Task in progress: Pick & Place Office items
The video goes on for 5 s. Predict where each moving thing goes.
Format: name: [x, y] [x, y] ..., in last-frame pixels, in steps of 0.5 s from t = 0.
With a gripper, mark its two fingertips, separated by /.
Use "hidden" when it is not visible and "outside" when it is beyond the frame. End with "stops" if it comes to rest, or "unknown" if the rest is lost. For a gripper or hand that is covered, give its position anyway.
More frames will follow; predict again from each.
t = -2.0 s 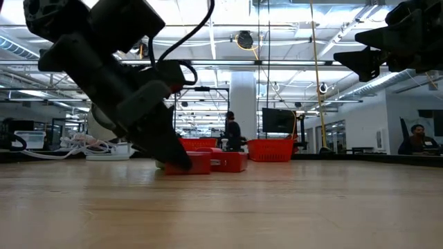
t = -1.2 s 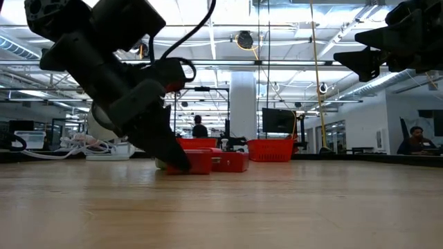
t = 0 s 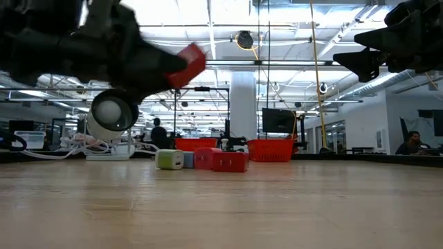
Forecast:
red rectangular power adapter: [186, 66] [196, 78] [207, 90] [209, 101] [198, 109] [196, 112] [228, 87] [243, 49] [244, 30] [244, 23] [244, 24]
robot's left gripper: [187, 81]/[186, 67] [169, 106]/[174, 95] [202, 103]/[211, 94] [203, 106]/[213, 102] [192, 112]/[203, 111] [189, 116]/[201, 114] [228, 97]/[236, 90] [246, 49]/[247, 34] [247, 39]/[246, 22] stops
robot's right gripper: [356, 49]/[337, 65] [356, 49]/[337, 65] [356, 49]/[337, 65] [356, 49]/[337, 65] [356, 49]/[337, 65] [356, 49]/[337, 65] [356, 49]/[337, 65] [356, 45]/[336, 62] [360, 17]/[337, 45] [336, 22]/[318, 48] [268, 23]/[261, 40]

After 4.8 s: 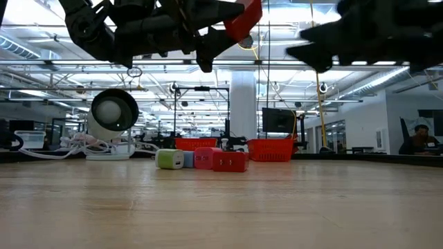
red rectangular power adapter: [244, 17] [245, 32] [244, 34] [244, 32] [255, 51] [271, 79] [286, 82] [299, 64] [285, 65] [272, 54] [274, 24]
robot's left gripper: [247, 30]/[243, 11] [247, 45]/[247, 31] [247, 44]/[247, 31] [245, 42]/[248, 29] [244, 59]/[247, 43] [245, 85]/[254, 66] [256, 70]/[263, 49] [270, 35]/[263, 26] [272, 25]/[262, 28] [265, 42]/[261, 45] [265, 37]/[273, 9]
robot's right gripper: [301, 33]/[289, 49] [250, 12]/[244, 34] [241, 15]/[237, 35] [243, 19]/[243, 35] [246, 24]/[245, 36] [275, 73]/[270, 81] [280, 85]/[275, 92] [306, 46]/[285, 65] [297, 53]/[276, 71] [267, 68]/[254, 80] [277, 17]/[267, 22]

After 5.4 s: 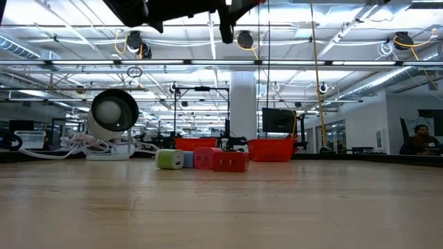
red rectangular power adapter: [262, 1] [273, 3] [269, 35] [253, 46] [250, 28] [248, 1] [258, 2] [265, 36] [249, 40] [248, 39] [247, 37]
robot's left gripper: outside [270, 10]/outside [265, 36]/[265, 36] [240, 44]/[247, 51] [237, 54]/[242, 65] [236, 32]/[243, 43] [241, 40]/[246, 40] [247, 42]/[250, 27] [244, 57]/[248, 37] [246, 52]/[250, 32] [248, 44]/[250, 28]
robot's right gripper: outside outside [272, 35]/[260, 47] [248, 45]/[252, 49] [248, 13]/[256, 20] outside outside [267, 23]/[262, 36] [251, 29]/[247, 42] [248, 21]/[244, 35] [249, 16]/[243, 31]

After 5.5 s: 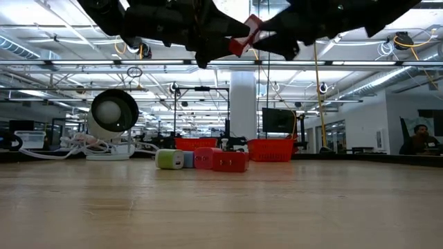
red rectangular power adapter: [246, 35] [251, 17] [254, 13] [256, 9] [255, 8] [254, 6] [252, 4] [251, 3] [252, 4] [253, 7] [251, 29]
robot's left gripper: [246, 46]/[248, 33] [251, 28]/[253, 14] [260, 22]/[260, 7] [262, 20]/[261, 4] [260, 14]/outside [259, 8]/outside [258, 5]/outside [259, 4]/outside [259, 3]/outside [260, 7]/outside [260, 7]/outside
robot's right gripper: [261, 26]/[254, 44] [269, 24]/[264, 43] [271, 28]/[265, 44] [261, 16]/[257, 31] [265, 2]/[261, 20] outside/[261, 16] [255, 2]/[252, 17] [253, 4]/[253, 17] [255, 3]/[255, 20] outside/[255, 21] [255, 1]/[254, 16]

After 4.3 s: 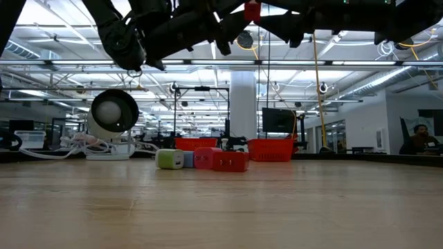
red rectangular power adapter: [253, 6] [253, 8] [248, 61] [244, 114] [296, 152] [332, 163] [332, 163] [332, 163] [332, 163] [327, 163] [325, 156]
blue wall charger: [186, 160] [186, 160] [183, 159] [181, 159] [161, 158] [147, 158] stops
robot's left gripper: [260, 7]/outside [260, 8]/outside [261, 9]/outside [253, 10]/outside [245, 28]/[247, 7] [241, 53]/[243, 34] stops
robot's right gripper: outside/[255, 20] [255, 2]/[255, 20] [255, 1]/[254, 15] [254, 9]/[254, 18] [256, 38]/[256, 38] [336, 126]/[320, 128] [351, 147]/[334, 145] [359, 163]/[338, 161] [362, 161]/[346, 159] [352, 165]/[349, 164] [348, 160]/[346, 159]

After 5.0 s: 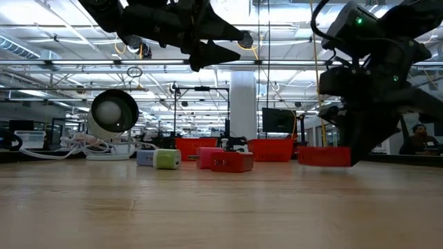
red rectangular power adapter: [325, 156] [302, 113] [278, 69] [269, 58] [268, 69] [268, 80] [265, 78] [253, 73] [233, 65] [203, 96] [190, 124]
robot's left gripper: [240, 56]/[243, 37] [241, 54]/[245, 27] [244, 49]/[252, 18] [243, 57]/[250, 30] [256, 41]/[258, 29] [273, 74]/[277, 75] [266, 88]/[272, 88] [264, 88]/[268, 88] [238, 74]/[243, 74] [207, 97]/[214, 94] [191, 132]/[202, 130]
robot's right gripper: [348, 160]/[346, 159] [304, 95]/[303, 94] [281, 64]/[281, 63] [286, 66]/[285, 66] [286, 86]/[285, 86] [283, 92]/[282, 92] [281, 89]/[280, 89] [281, 89]/[280, 89] [292, 98]/[290, 98] [283, 78]/[282, 79] [281, 75]/[280, 77]

